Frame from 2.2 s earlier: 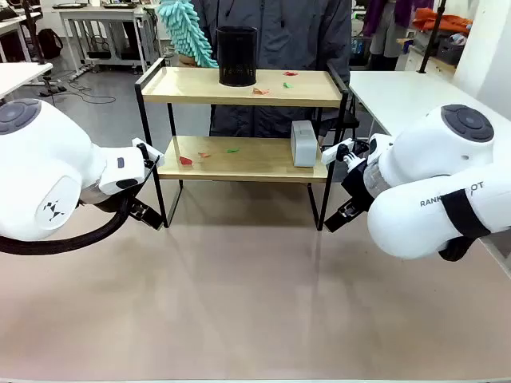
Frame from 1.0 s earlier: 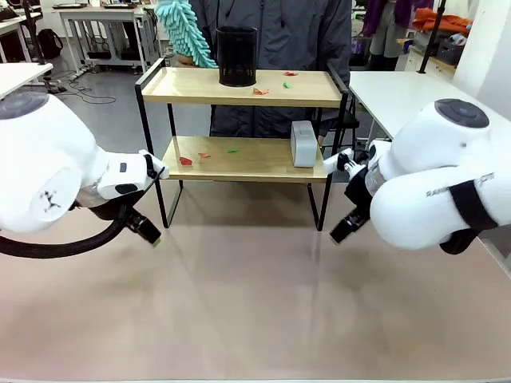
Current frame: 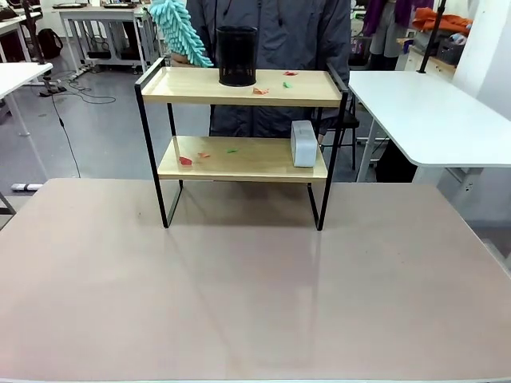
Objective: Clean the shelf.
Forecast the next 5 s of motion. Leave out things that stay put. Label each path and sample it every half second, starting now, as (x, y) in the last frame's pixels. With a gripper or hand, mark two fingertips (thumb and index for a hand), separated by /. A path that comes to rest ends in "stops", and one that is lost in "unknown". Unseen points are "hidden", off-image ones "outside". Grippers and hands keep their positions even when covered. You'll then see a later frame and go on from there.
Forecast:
turquoise microfiber duster: (172, 22) (154, 22) (130, 46) (105, 76) (99, 82) stops
hand on the left: (179, 48)/(187, 60) (163, 49)/(171, 60) (148, 55)/(154, 66) (133, 62)/(137, 73) (129, 62)/(133, 74) stops
robot's left gripper: outside outside outside outside outside outside outside/(7, 86) (60, 67)/(62, 110) (74, 68)/(77, 112) (72, 61)/(78, 107) (84, 86)/(85, 92)

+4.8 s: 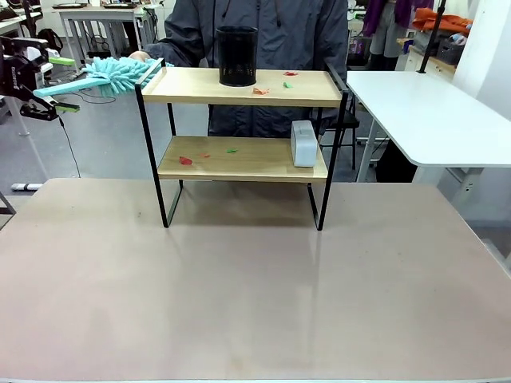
turquoise microfiber duster: (97, 78) (97, 79) (97, 79) (74, 82) (20, 84) (15, 154) (14, 172) (14, 172) (14, 172) (14, 172) (13, 168)
white digital clock: (303, 144) (303, 144) (303, 144) (303, 144) (303, 144) (303, 144) (303, 144) (290, 118) (268, 75) (245, 32) (236, 14)
hand on the left: (129, 60)/(133, 73) (129, 60)/(133, 73) (130, 61)/(133, 73) (125, 97)/(130, 110) outside outside outside outside outside outside outside
robot's left gripper: (83, 79)/(85, 98) (85, 88)/(85, 90) (85, 85)/(86, 91) (67, 76)/(68, 82) outside outside outside stops

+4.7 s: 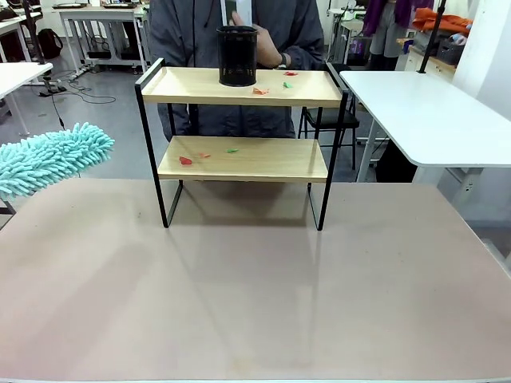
turquoise microfiber duster: (14, 172) (13, 165) (12, 158) (28, 165) (68, 192) (93, 195) (96, 192) (103, 182) (117, 165) (144, 157) (154, 162)
white digital clock: (236, 14) (235, 13) (234, 12) (240, 10) (255, 7) (268, 7) (273, 7) stops
hand on the right: (244, 23)/(234, 13) (243, 22)/(233, 11) (242, 21)/(231, 8) (247, 19)/(237, 6) (263, 13)/(253, 2) (275, 12)/(266, 0) (280, 12)/(272, 0) stops
robot's left gripper: outside outside outside outside outside (26, 240)/(26, 240) (25, 239)/(25, 239) (32, 242)/(32, 242) (79, 208)/(76, 209) (125, 191)/(120, 192) (143, 199)/(138, 200)

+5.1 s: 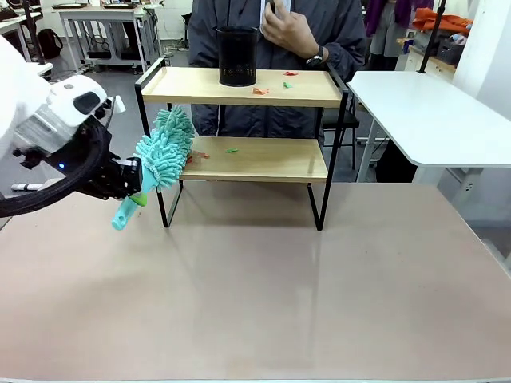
turquoise microfiber duster: (156, 164) (161, 169) (173, 171) (191, 172) (202, 188) (206, 239) (191, 238) (124, 215) (8, 108) (3, 166) (3, 167)
white digital clock: (275, 6) (275, 6) (275, 6) (275, 6) (275, 6) (275, 6) (275, 7) (274, 8) (274, 9) (264, 43) (273, 83)
red paper scrap: (188, 159) (191, 158) (204, 159) (225, 162) (238, 211) hidden hidden (242, 235) stops
orange paper scrap: (204, 155) (204, 155) hidden hidden (261, 211) hidden hidden (271, 245) stops
green paper scrap: (232, 150) (232, 150) (232, 150) (237, 151) (272, 169) (319, 241) (319, 246) stops
hand on the right: (283, 11)/(275, 0) (283, 12)/(274, 0) (283, 12)/(274, 0) (283, 12)/(274, 0) (283, 12)/(274, 0) (283, 12)/(274, 0) (282, 12)/(273, 0) (281, 13)/(271, 0) (280, 14)/(271, 0) (270, 45)/(263, 47) (253, 35)/(262, 37)
robot's left gripper: (144, 202)/(139, 203) (152, 214)/(147, 215) (159, 210)/(154, 211) (177, 212)/(171, 212) (175, 217)/(171, 216) (150, 259)/(148, 256) (128, 258)/(128, 255) (27, 245)/(30, 241) outside outside outside

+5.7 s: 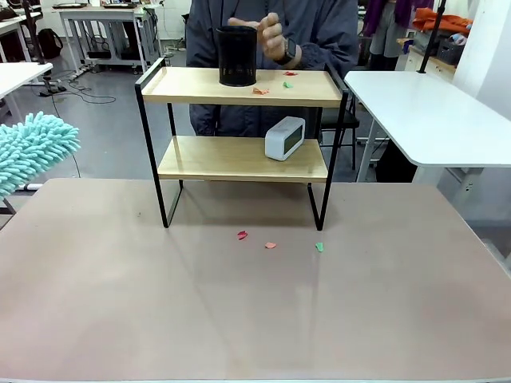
turquoise microfiber duster: (2, 168) (2, 168) (2, 162) (3, 12) (84, 41) (40, 21) (125, 20) (170, 35) (182, 54) (193, 66) (216, 68)
black mesh pen holder: (237, 56) (254, 15) (281, 2) (253, 1) (252, 2) (249, 1) (270, 0) (285, 0) (291, 0) stops
hand on the right: (230, 21)/(262, 23) (249, 2)/(260, 2) (276, 0)/(277, 3) (249, 0)/(248, 1) (247, 0)/(244, 5) (245, 0)/(248, 2) (266, 0)/(269, 2) (282, 0)/(285, 2) (288, 0)/(291, 2) stops
robot's left gripper: outside outside outside outside (8, 58)/(7, 66) outside (109, 38)/(105, 45) (161, 53)/(157, 58) (173, 73)/(168, 76) (178, 85)/(173, 88) (198, 91)/(193, 94)

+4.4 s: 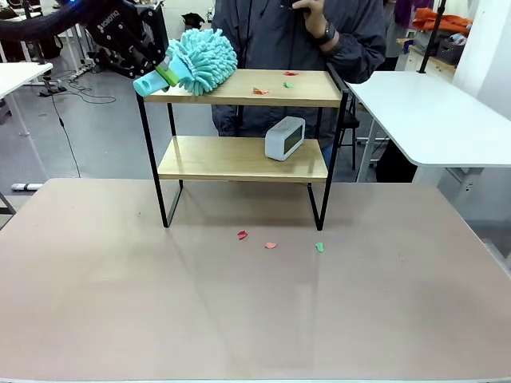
turquoise microfiber duster: (188, 65) (211, 67) (234, 69) (247, 72) (239, 75) (213, 66) (154, 59) (75, 55) (16, 58) (33, 95) (44, 117)
black mesh pen holder: (293, 0) (292, 0) (291, 0) (291, 0) (291, 0) (291, 0) (286, 3) (277, 7) (268, 16) (256, 42) (249, 57)
orange paper scrap: (260, 91) (264, 91) (267, 91) (282, 94) (258, 188) (252, 249) (253, 268) stops
green paper scrap: (287, 85) (287, 85) (287, 85) (298, 88) (310, 108) (309, 201) (307, 246) stops
red paper scrap: (291, 73) (291, 73) (291, 73) (309, 77) (327, 90) (310, 208) (299, 265) stops
hand on the right: (290, 0)/(293, 2) (289, 0)/(292, 2) (287, 0)/(291, 2) (287, 0)/(291, 2) (287, 0)/(291, 2) (287, 0)/(291, 3) (282, 1)/(286, 5) (274, 2)/(278, 8) (267, 8)/(271, 16) (266, 31)/(270, 42) (266, 45)/(270, 57)
robot's left gripper: (178, 84)/(173, 87) (191, 90)/(186, 93) (220, 88)/(215, 91) (230, 91)/(225, 93) (207, 87)/(203, 89) (157, 82)/(156, 85) (123, 61)/(123, 66) outside outside (43, 128)/(44, 135) (32, 125)/(33, 131)

